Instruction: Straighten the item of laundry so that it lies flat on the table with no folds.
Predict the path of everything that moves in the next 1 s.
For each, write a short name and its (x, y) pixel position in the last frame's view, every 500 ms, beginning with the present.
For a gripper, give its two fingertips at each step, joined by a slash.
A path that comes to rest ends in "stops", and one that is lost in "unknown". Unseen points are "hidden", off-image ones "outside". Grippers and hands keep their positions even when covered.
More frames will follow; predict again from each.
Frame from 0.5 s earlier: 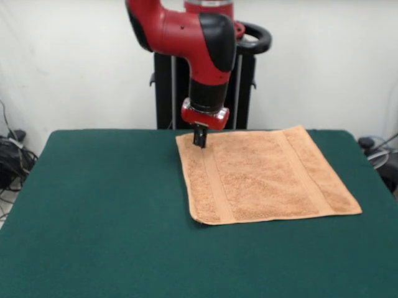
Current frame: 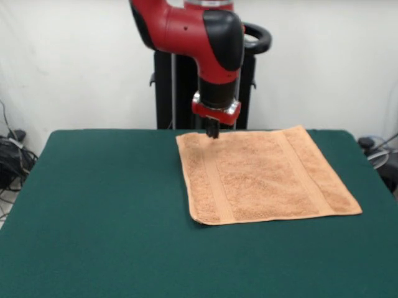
gripper: (219, 133)/(219, 133) (229, 124)/(229, 124) (238, 122)/(238, 122)

